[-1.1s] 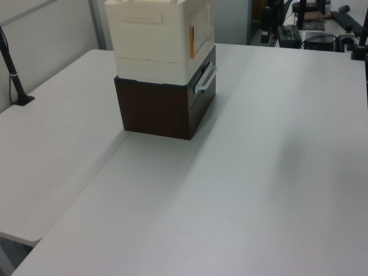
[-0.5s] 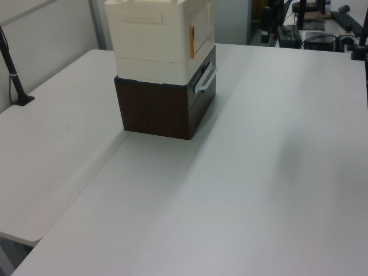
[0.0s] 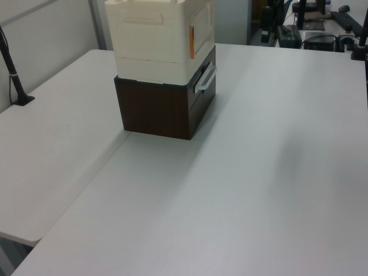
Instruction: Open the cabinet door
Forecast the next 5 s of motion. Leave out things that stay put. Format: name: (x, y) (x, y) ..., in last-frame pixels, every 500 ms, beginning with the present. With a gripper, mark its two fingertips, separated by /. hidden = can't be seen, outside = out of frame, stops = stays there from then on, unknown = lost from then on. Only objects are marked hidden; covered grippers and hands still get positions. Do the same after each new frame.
gripper: (273, 32)/(265, 42) (273, 26)/(265, 35) (265, 20)/(258, 29) (244, 11)/(237, 15) (226, 8)/(223, 11) (211, 21)/(207, 26) (203, 24)/(200, 29) (194, 30)/(190, 35) (193, 31)/(189, 35) (192, 32)/(191, 33) (193, 31)/(191, 33)

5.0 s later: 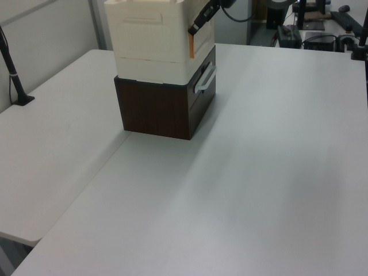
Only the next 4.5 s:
cream cabinet door with orange handle: (201, 30) (206, 30) (218, 29) (235, 26) (245, 22) (249, 19) stops
gripper: (193, 31)/(191, 33) (206, 31)/(205, 33) (228, 32)/(226, 34) (269, 16)/(265, 25) (294, 1)/(288, 9) outside outside (304, 1)/(298, 8) (280, 29)/(275, 38) (280, 29)/(275, 38)

